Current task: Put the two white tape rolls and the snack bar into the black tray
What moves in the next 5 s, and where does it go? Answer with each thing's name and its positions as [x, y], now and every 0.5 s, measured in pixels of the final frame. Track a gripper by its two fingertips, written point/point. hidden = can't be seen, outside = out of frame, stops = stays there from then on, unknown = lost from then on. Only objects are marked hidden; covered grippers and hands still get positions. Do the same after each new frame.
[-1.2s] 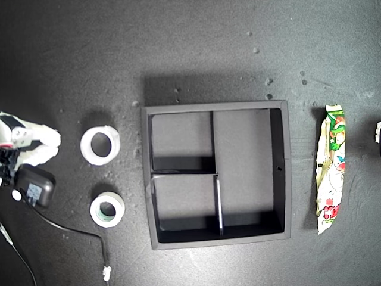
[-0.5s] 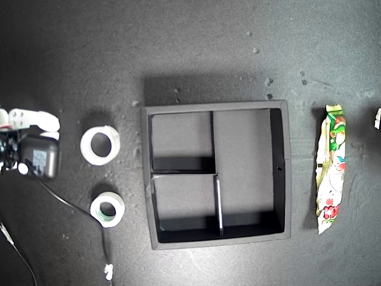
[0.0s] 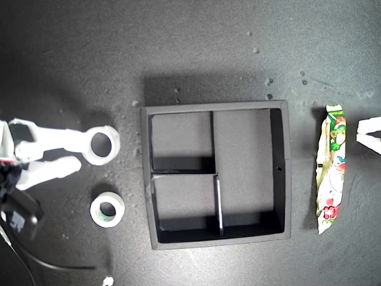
translucent white tape roll: [100, 145] [100, 145] [100, 145] [99, 143] [101, 143] [143, 152] [171, 152] [179, 153] [184, 154] stops
colorful wrapped snack bar: [331, 168] [331, 168] [331, 168] [331, 168] [331, 168] [331, 168] [336, 169] [340, 162] [344, 153] [305, 139] [254, 151]
robot's left gripper: [79, 160]/[82, 152] [89, 177]/[95, 163] [91, 175]/[101, 160] [89, 163]/[99, 148] [99, 157]/[100, 155] [137, 166]/[138, 165] [164, 164]/[165, 163] [163, 164]/[176, 148] [128, 165]/[142, 145] [93, 210]/[103, 193] [93, 238]/[103, 225]
robot's right gripper: [359, 134]/[359, 134] [365, 124]/[365, 124] [346, 141]/[346, 140] [356, 197]/[355, 194] [354, 183]/[344, 181] [345, 178]/[327, 173] [334, 166]/[333, 166] [335, 167]/[333, 166] [341, 155]/[339, 154] [296, 140]/[294, 140] [246, 152]/[245, 152]

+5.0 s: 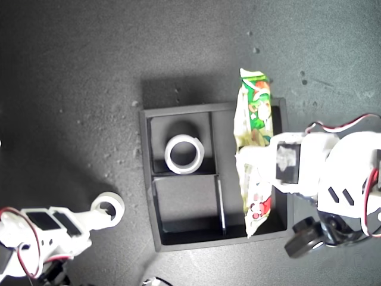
smaller white tape roll: [107, 209] [107, 209] [105, 213] [124, 224] [165, 232] [177, 221] [191, 204] stops
colorful wrapped snack bar: [254, 151] [257, 152] [247, 162] [233, 159] stops
robot's left gripper: [93, 238]/[103, 225] [98, 234]/[107, 221] [99, 225]/[101, 222] [120, 237]/[121, 235] [155, 235]/[157, 234] [166, 237]/[169, 235] [181, 244]/[196, 231] [126, 221]/[127, 220] [71, 167]/[71, 167] [56, 155]/[56, 154] [56, 151]/[57, 151]
robot's right gripper: [246, 152]/[245, 152] [249, 155]/[247, 154] [254, 168]/[229, 168] [285, 142]/[272, 138] [328, 124]/[328, 123] [330, 129]/[330, 129] [330, 130]/[330, 130] [346, 128]/[346, 128] [369, 128]/[369, 128] stops

